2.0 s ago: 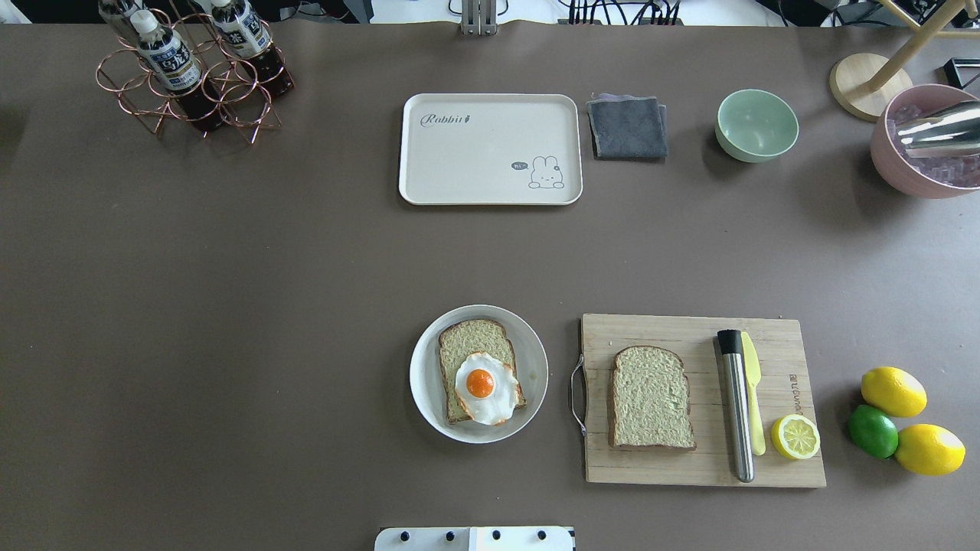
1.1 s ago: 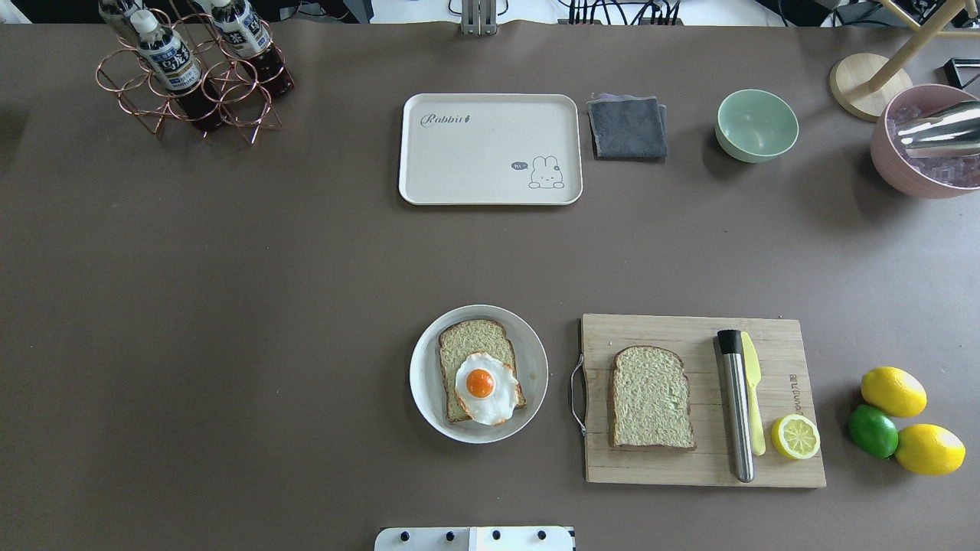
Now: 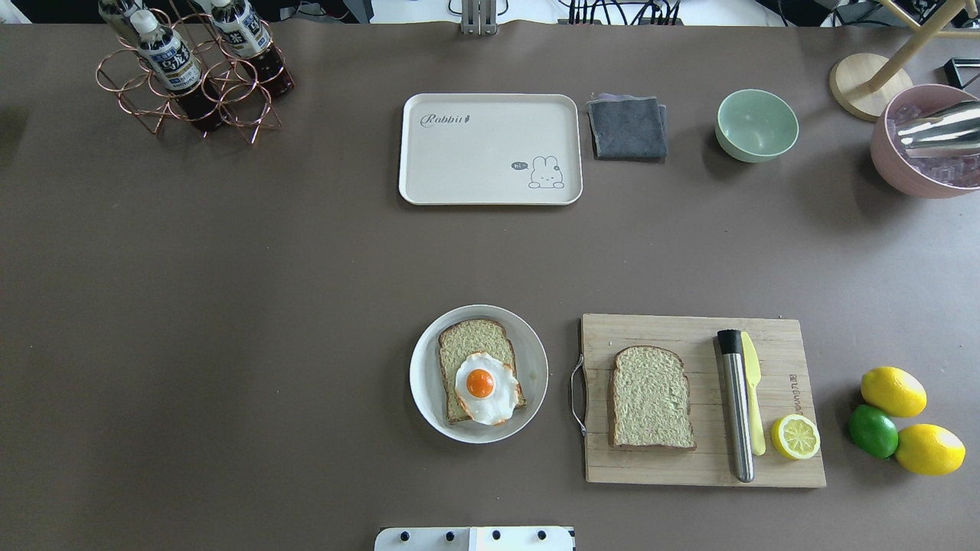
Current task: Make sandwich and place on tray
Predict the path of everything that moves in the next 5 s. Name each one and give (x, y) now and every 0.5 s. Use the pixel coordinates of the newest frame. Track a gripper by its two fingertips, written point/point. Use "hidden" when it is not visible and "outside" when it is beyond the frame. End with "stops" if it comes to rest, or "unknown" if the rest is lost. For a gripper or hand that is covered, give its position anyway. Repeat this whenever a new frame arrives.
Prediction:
robot's left gripper: outside outside outside outside outside outside outside outside outside outside (84, 112)/(138, 139)

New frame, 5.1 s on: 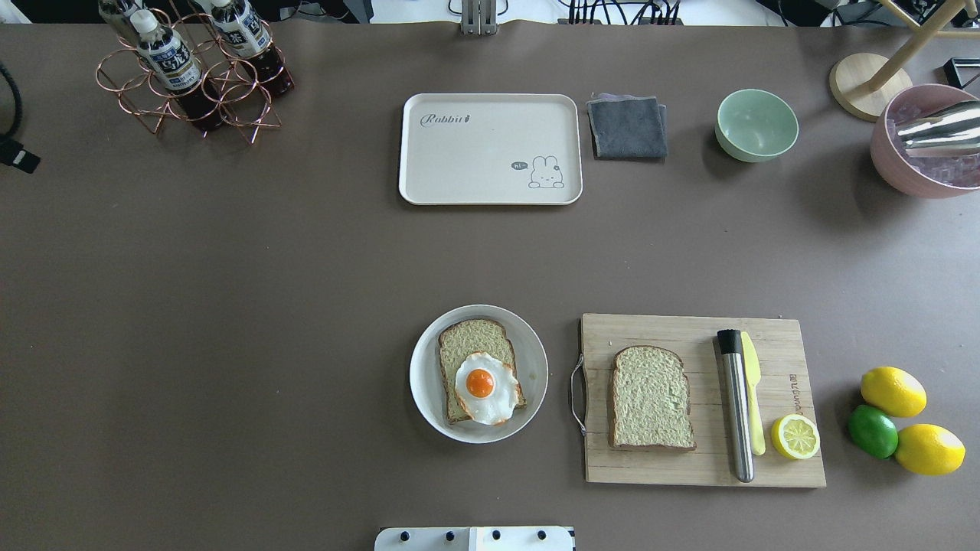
robot's left gripper: (104, 109)/(159, 136) (185, 124)/(247, 140) (223, 142)/(286, 149) (230, 156)/(291, 159) (245, 169)/(305, 170) (255, 178)/(315, 178) stops
robot's right gripper: outside (964, 150)/outside (863, 152)/(921, 152) (780, 189)/(834, 195) (689, 252)/(745, 260) (662, 331)/(717, 334) (658, 378)/(710, 378) (666, 389)/(694, 389) (671, 396)/(699, 396) (680, 394)/(686, 395) (671, 386)/(676, 387)

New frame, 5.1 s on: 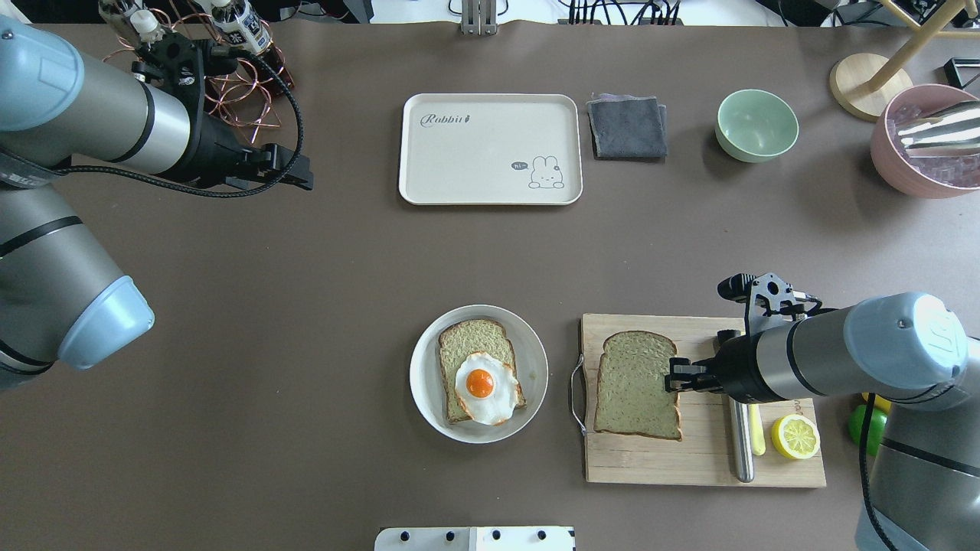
plain bread slice: (637, 386) (627, 379) (546, 363) (502, 365) (482, 370) (479, 372) stops
robot's left gripper: (250, 182)/(309, 182) (249, 182)/(308, 183) (249, 183)/(308, 184) (249, 184)/(308, 184) (251, 183)/(309, 184) (251, 184)/(309, 184) (253, 183)/(310, 183) (284, 201)/(341, 196) (344, 261)/(401, 252) (387, 332)/(444, 325) (389, 352)/(445, 346)
robot's right gripper: (669, 384)/(674, 385) (634, 365)/(637, 366) (574, 359)/(577, 360) (530, 370)/(532, 371) (514, 368)/(517, 369) (510, 373)/(515, 374) (504, 349)/(539, 360) (533, 292)/(582, 313) (613, 233)/(667, 252) (725, 210)/(782, 216) (794, 180)/(855, 185)

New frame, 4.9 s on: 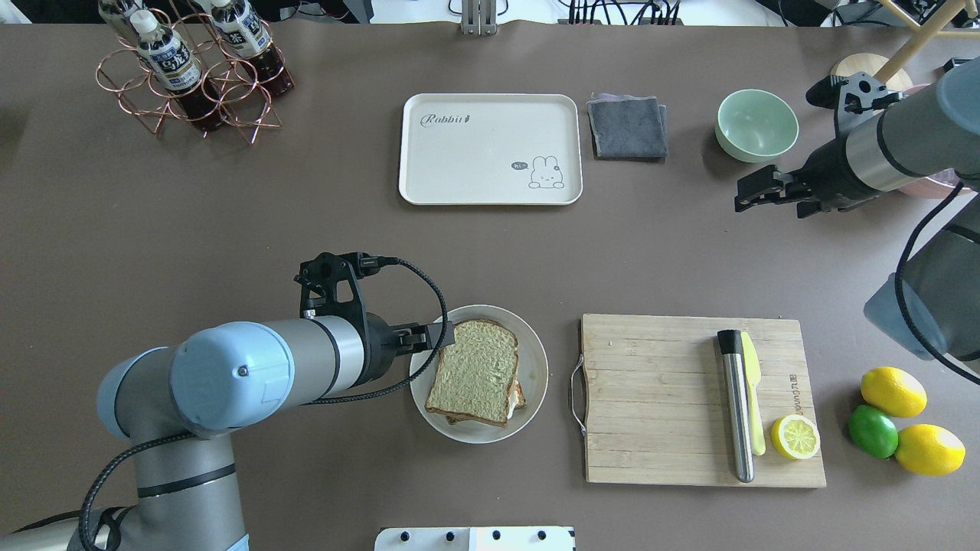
plain bread slice: (475, 372) (475, 372) (475, 372) (475, 372) (475, 372) (478, 378) (484, 369) (487, 329) (491, 289) (493, 227) (494, 158)
round white plate: (478, 373) (478, 373) (478, 373) (478, 373) (478, 373) (481, 380) (487, 371) (491, 332) (495, 293) (495, 231) (494, 162)
bread slice: (479, 369) (479, 369) (479, 369) (479, 369) (479, 369) (483, 376) (488, 369) (492, 331) (495, 293) (495, 233) (494, 166)
fried egg: (487, 387) (487, 387) (487, 387) (487, 387) (487, 387) (489, 393) (494, 385) (499, 346) (504, 307) (505, 244) (504, 174)
robot's left gripper: (389, 352)/(446, 346) (389, 355)/(440, 350) (400, 356)/(434, 353) (407, 373)/(435, 370) (407, 378)/(430, 377) (420, 385)/(422, 385) (425, 380)/(427, 380) (423, 355)/(425, 354) (427, 307)/(429, 307) (443, 233)/(445, 232) (441, 171)/(443, 169)
robot's right gripper: (790, 180)/(851, 185) (811, 213)/(870, 219) (850, 228)/(908, 230) (881, 221)/(941, 220) (885, 219)/(944, 218) (886, 218)/(945, 218) (917, 212)/(978, 209) outside outside outside outside

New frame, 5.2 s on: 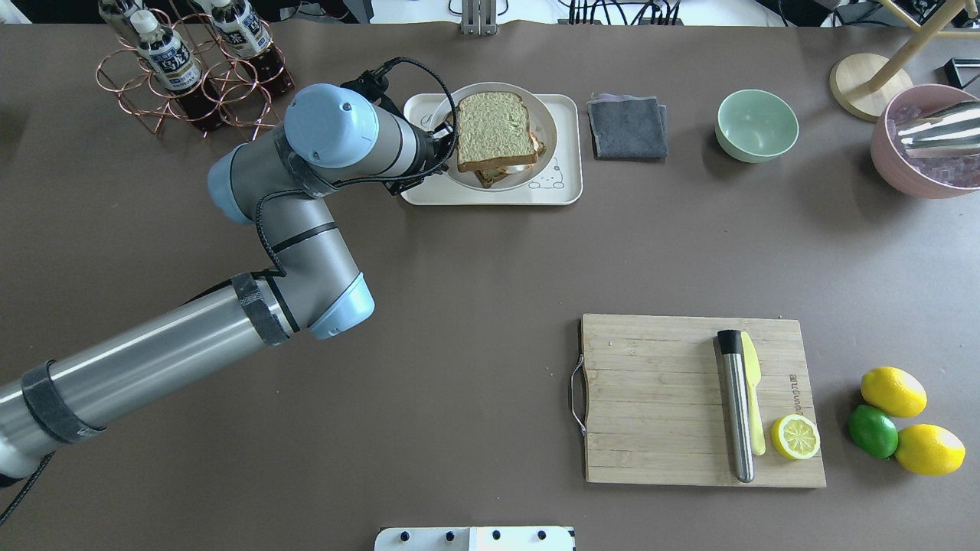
robot's left gripper: (438, 163)/(440, 161) (432, 168)/(434, 167) (430, 173)/(438, 166) (398, 158)/(435, 125) (359, 129)/(402, 101) (324, 126)/(372, 108) (264, 118)/(312, 103) (143, 110)/(187, 105) (15, 101)/(65, 118) outside outside

